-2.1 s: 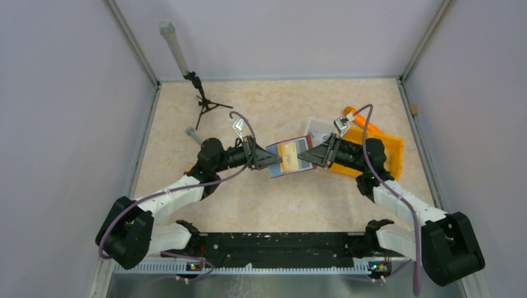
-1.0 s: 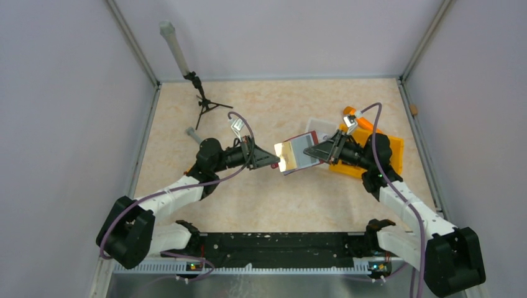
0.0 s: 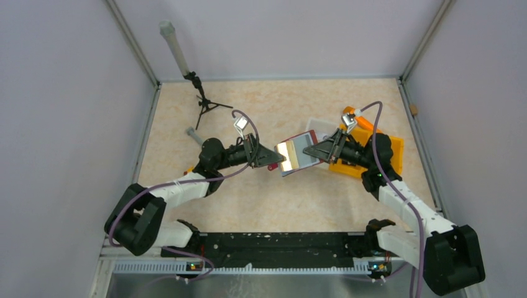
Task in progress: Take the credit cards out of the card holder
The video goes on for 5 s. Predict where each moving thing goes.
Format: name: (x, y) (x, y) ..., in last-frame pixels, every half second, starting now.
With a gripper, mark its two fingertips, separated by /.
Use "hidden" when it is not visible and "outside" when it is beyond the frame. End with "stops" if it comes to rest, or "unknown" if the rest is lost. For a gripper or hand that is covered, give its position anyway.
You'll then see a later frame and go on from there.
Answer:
red card holder with blue sleeves: (300, 152) (303, 151) (322, 138) (364, 116) (416, 110) (455, 111) (473, 111) (475, 112) (466, 112) (462, 111) (460, 111)
gold credit card: (287, 156) (286, 157) (293, 159) (306, 163) hidden hidden hidden hidden hidden hidden hidden
yellow two-compartment bin: (367, 155) (367, 155) (367, 155) (367, 155) (367, 155) (367, 155) (367, 155) (360, 153) (343, 150) (327, 148) (326, 148)
white translucent bin: (318, 142) (318, 142) (318, 142) (318, 142) (318, 142) (318, 142) (318, 142) (311, 140) (296, 135) (282, 130) (282, 130)
robot's left gripper: (283, 158)/(283, 158) (286, 156)/(286, 156) (282, 159)/(282, 159) (320, 161)/(320, 161) (357, 158)/(357, 158) (364, 154)/(364, 154) (386, 156)/(386, 156) (377, 156)/(377, 156) (356, 151)/(356, 151) (340, 151)/(340, 151) (343, 144)/(343, 144)
robot's right gripper: (305, 149)/(305, 149) (305, 150)/(305, 150) (324, 138)/(325, 138) (367, 114)/(368, 115) (411, 109)/(413, 110) (470, 116)/(471, 117) (476, 117)/(478, 118) (470, 117)/(472, 118) (463, 116)/(464, 117) (458, 116)/(460, 117) (456, 116)/(458, 117)

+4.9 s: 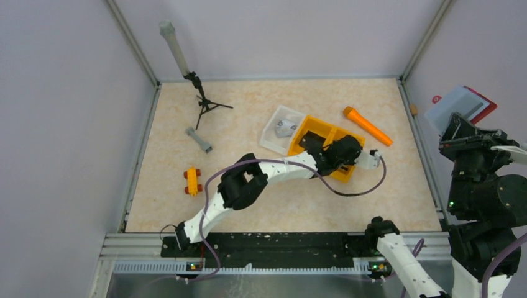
red card holder with blue sleeves: (460, 111) (458, 112) (422, 113) (354, 123) (328, 136) (305, 147) (302, 150) (298, 151) (297, 153) stops
robot's left gripper: (344, 144)/(344, 144) (342, 142)/(341, 153) (328, 139)/(332, 156) (274, 154)/(293, 168) (262, 158)/(277, 168) (268, 152)/(276, 161) (286, 154)/(286, 157) (282, 154)/(282, 154) (282, 156)/(282, 156) stops
robot's right gripper: (458, 116)/(459, 117) (456, 117)/(457, 118) (432, 110)/(434, 111) (346, 132)/(347, 132) (318, 144)/(318, 144) (317, 145)/(317, 145) (310, 151)/(310, 150) (310, 152)/(312, 149) stops

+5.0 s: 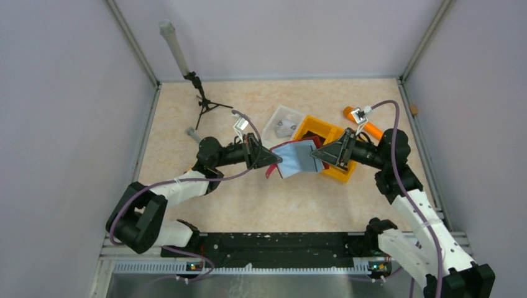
robot's left gripper: (282, 159)/(282, 159) (282, 159)/(282, 159) (282, 158)/(282, 158) (284, 156)/(284, 157) (277, 157)/(277, 164) (279, 157)/(279, 157) (277, 156)/(277, 156) (279, 153)/(279, 153) (262, 145)/(266, 146) (282, 155)/(284, 156) (293, 154)/(294, 154)
robot's right gripper: (312, 153)/(314, 151) (312, 153)/(313, 151) (312, 151)/(313, 151) (314, 147)/(314, 147) (309, 152)/(309, 152) (309, 151)/(309, 151) (308, 155)/(308, 155) stops

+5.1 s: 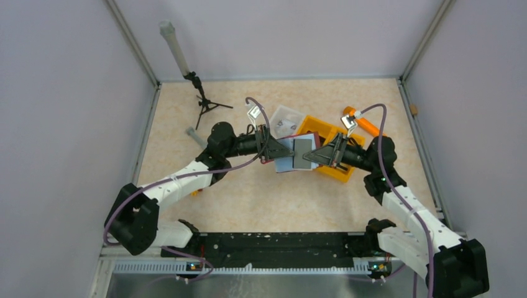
dark grey credit card: (302, 154) (301, 154) (301, 154) (300, 154) (299, 155) (299, 155) (296, 155) (293, 155) (290, 155) (288, 154) (286, 151)
robot's left gripper: (294, 153)/(295, 153) (297, 153)/(297, 153) (295, 152)/(296, 152) (294, 151)/(294, 151) (284, 148)/(284, 148) (289, 154)/(289, 155) (294, 155)/(294, 156) (295, 155)/(295, 155) (286, 155)/(286, 155) (284, 153)/(284, 153) (281, 150)/(281, 150)

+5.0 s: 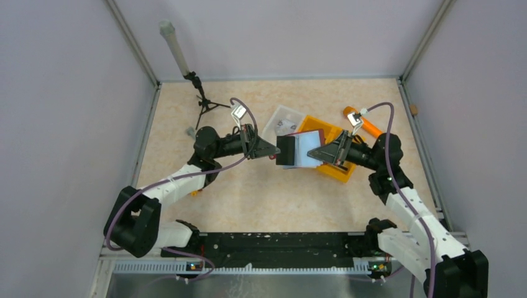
red card holder with blue sleeves: (302, 149) (326, 135) (373, 116) (384, 115) (393, 116) (395, 117) (395, 118) (371, 123) (320, 134) (303, 138) (297, 138)
dark grey credit card: (286, 151) (286, 148) (301, 142) (320, 129) hidden hidden hidden hidden (310, 144) hidden (310, 144)
robot's left gripper: (281, 150)/(281, 150) (280, 148)/(280, 148) (295, 144)/(295, 144) (319, 124)/(319, 124) (307, 139)/(307, 139) (310, 138)/(310, 138) (313, 132)/(310, 139) (307, 121)/(306, 146) (265, 119)/(282, 126) (275, 132)/(279, 143) (284, 135)/(284, 135)
robot's right gripper: (309, 152)/(309, 152) (325, 143)/(326, 143) (371, 124)/(371, 124) (380, 124)/(380, 124) (391, 126)/(391, 126) (391, 128)/(391, 128) (394, 130)/(395, 130) (382, 130)/(383, 130) (328, 137)/(328, 137) (312, 142)/(312, 142) (307, 142)/(308, 141)

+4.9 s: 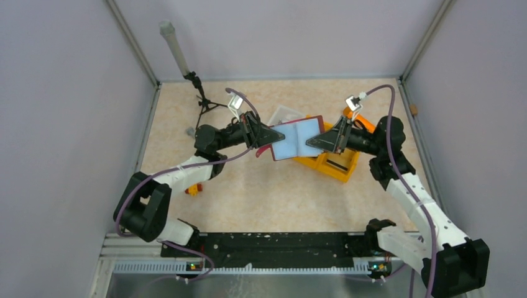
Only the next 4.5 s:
red card holder with blue sleeves: (297, 138) (291, 139) (291, 139) (288, 142) (285, 146) (285, 160) (283, 175) (273, 182) (283, 183) (290, 183)
robot's left gripper: (284, 135)/(284, 135) (280, 135)/(280, 135) (282, 136)/(282, 136) (287, 138)/(287, 138) (286, 141)/(286, 141) (282, 157)/(282, 157) (278, 172)/(278, 172) (257, 179)/(267, 177) (267, 181)/(276, 179) (281, 178)/(288, 175)
robot's right gripper: (307, 142)/(308, 142) (314, 144)/(315, 143) (306, 144)/(308, 144) (295, 147)/(295, 147) (294, 151)/(298, 149) (286, 163)/(288, 161) (282, 176)/(284, 175) (293, 174)/(296, 173) (303, 183)/(306, 183) (304, 187)/(304, 187)

